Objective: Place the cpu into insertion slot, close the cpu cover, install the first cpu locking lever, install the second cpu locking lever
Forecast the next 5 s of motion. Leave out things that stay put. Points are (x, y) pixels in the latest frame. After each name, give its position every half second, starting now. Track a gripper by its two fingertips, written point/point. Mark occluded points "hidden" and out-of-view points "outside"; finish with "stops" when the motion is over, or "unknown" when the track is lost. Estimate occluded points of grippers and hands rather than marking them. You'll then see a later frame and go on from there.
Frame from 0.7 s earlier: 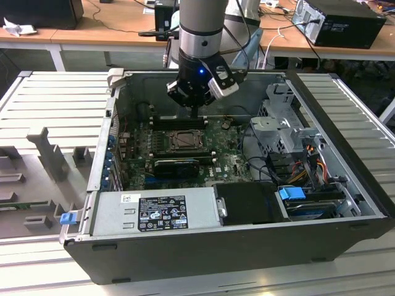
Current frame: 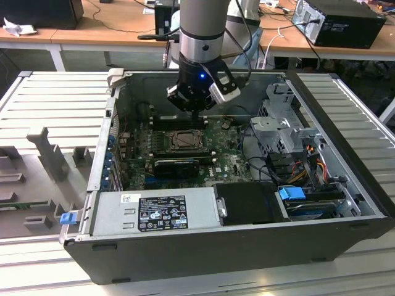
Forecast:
gripper: (194, 128)/(194, 128) (194, 137)/(194, 137) (193, 142)/(193, 142) (189, 149)/(189, 149) (184, 151)/(183, 151) (181, 154)/(181, 154) (178, 154)/(177, 154) (174, 155)/(173, 155) stops

